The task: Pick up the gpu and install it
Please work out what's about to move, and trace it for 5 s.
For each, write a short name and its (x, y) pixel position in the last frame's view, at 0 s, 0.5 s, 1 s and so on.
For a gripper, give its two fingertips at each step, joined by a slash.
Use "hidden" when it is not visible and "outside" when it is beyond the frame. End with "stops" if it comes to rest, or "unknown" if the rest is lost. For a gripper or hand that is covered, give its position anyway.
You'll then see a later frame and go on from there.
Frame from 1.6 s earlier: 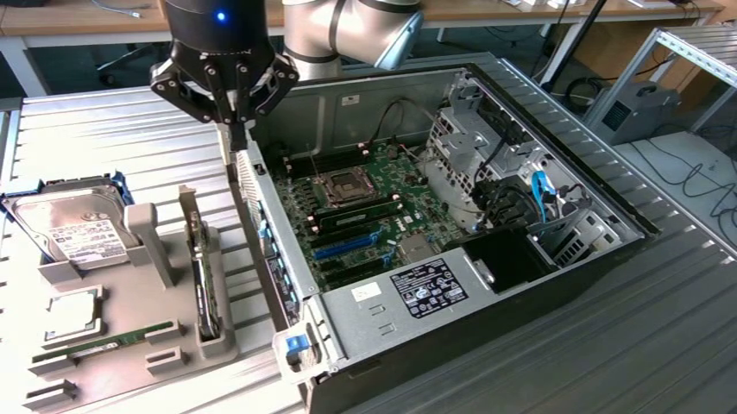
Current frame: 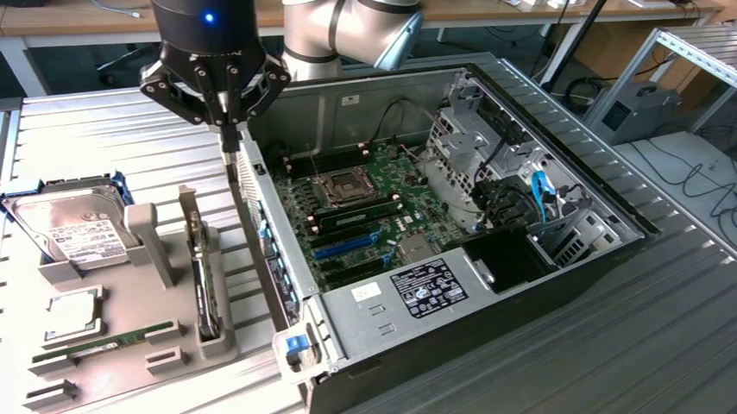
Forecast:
gripper: (233, 147)/(232, 147) (230, 147)/(229, 147) (227, 148)/(227, 148) (223, 149)/(223, 149) (219, 150)/(218, 150) (217, 150)/(217, 150) (217, 150)/(217, 151) (218, 152)/(217, 152) stops

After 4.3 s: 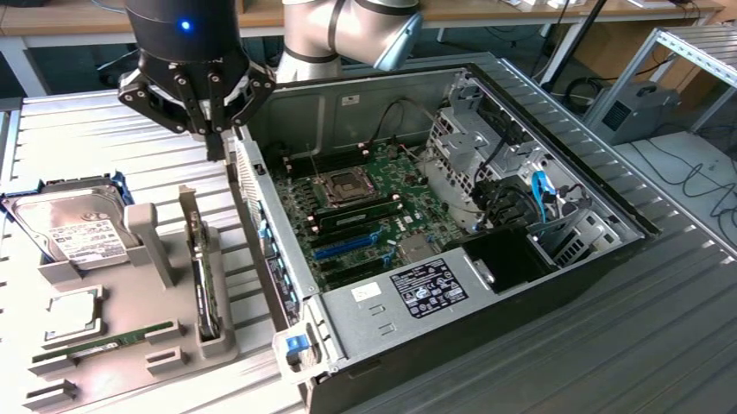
gripper: (218, 155)/(218, 155) (219, 157)/(218, 157) (218, 158)/(218, 159) (218, 159)/(218, 160) (218, 163)/(217, 163) (216, 170)/(215, 170) (216, 172)/(216, 172) stops

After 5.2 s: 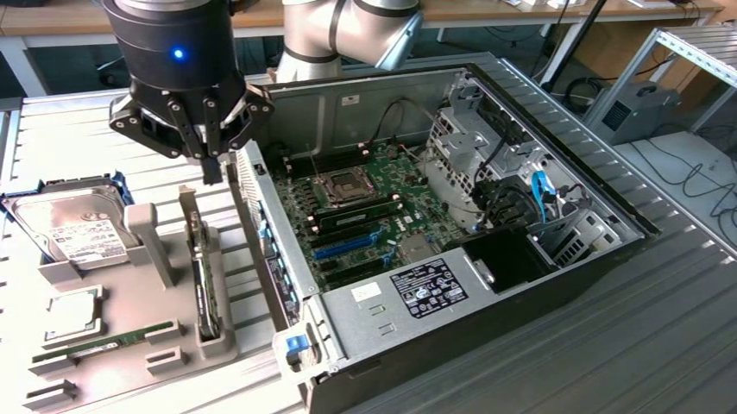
gripper: (215, 178)/(214, 178) (215, 179)/(214, 179) (214, 181)/(214, 181) (214, 182)/(213, 182) (213, 183)/(212, 183) (213, 185)/(212, 185) (213, 188)/(212, 189) (213, 192)/(213, 192) (214, 194)/(213, 194) stops

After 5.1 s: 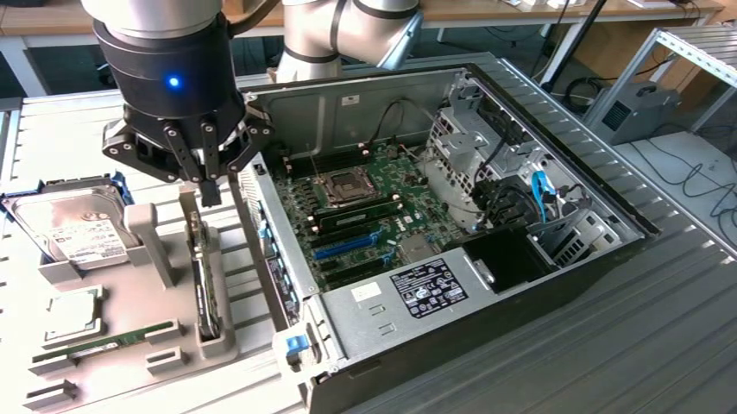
gripper: (214, 199)/(214, 199) (214, 201)/(214, 202) (214, 204)/(214, 204) (214, 205)/(214, 206) (215, 208)/(214, 208) (215, 210)/(214, 210) (215, 212)/(214, 212) (215, 214)/(214, 214) (215, 216)/(214, 216) stops

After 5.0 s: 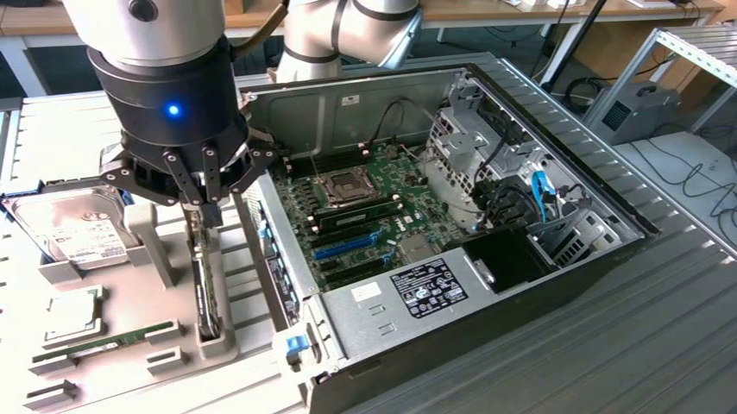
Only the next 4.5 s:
gripper: (216, 221)/(215, 221) (216, 223)/(215, 223) (216, 225)/(215, 225) (216, 228)/(215, 228) (216, 231)/(216, 231) (216, 233)/(216, 233) (216, 235)/(216, 235) (217, 237)/(216, 238) stops

